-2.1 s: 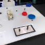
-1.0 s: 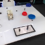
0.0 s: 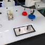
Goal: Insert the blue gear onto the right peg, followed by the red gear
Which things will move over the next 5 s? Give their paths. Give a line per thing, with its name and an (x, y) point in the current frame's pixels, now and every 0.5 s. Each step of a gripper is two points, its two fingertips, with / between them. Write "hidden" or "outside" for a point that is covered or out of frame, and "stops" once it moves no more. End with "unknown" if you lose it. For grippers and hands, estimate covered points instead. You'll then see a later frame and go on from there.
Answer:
blue gear: (32, 17) (32, 17) (32, 17) (34, 16) (34, 16) (36, 14) (32, 16) (30, 18) (29, 21) (27, 23) (26, 24)
robot gripper: (32, 15)/(43, 13) (28, 17)/(38, 16) (27, 19)/(37, 17) (30, 18)/(37, 17) (30, 17)/(38, 16) (31, 15)/(40, 14) (28, 18)/(37, 16) (25, 20)/(35, 18) (24, 24)/(34, 22) (22, 26)/(32, 24) (21, 27)/(31, 25)

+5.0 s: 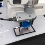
blue gear: (26, 24) (27, 23) (27, 25) (28, 25) (29, 24) (28, 27) (28, 29) stops
robot gripper: (21, 27)/(31, 25) (22, 25)/(32, 23) (22, 27)/(32, 26) (23, 27)/(33, 25) (24, 27)/(34, 25) (24, 29)/(34, 27) (23, 31)/(33, 30) (23, 30)/(36, 27) (24, 23)/(37, 20) (21, 16)/(33, 15) (20, 13)/(31, 11)

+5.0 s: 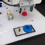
red gear: (25, 14) (25, 14) (25, 14) (25, 14) (25, 14) (26, 12) (27, 10) (29, 9) (31, 11) (32, 16) (34, 20)
robot gripper: (20, 13)/(31, 11) (21, 14)/(31, 12) (20, 15)/(30, 13) (20, 15)/(30, 14) (21, 15)/(29, 14) (23, 14)/(29, 13) (24, 11)/(30, 10) (25, 11)/(32, 10) (27, 13)/(34, 12) (29, 18)/(36, 17) (30, 23)/(38, 21)

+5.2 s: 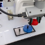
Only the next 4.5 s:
red gear: (35, 22) (33, 23) (30, 25) (29, 25) (28, 25) (28, 25) (28, 25) (28, 25) (28, 27) (28, 28)
robot gripper: (31, 25)/(39, 23) (29, 26)/(37, 24) (27, 27)/(35, 25) (25, 28)/(33, 26) (25, 27)/(32, 26) (24, 27)/(32, 26) (24, 28)/(32, 26) (25, 28)/(33, 26) (25, 29)/(32, 27) (24, 30)/(32, 28)

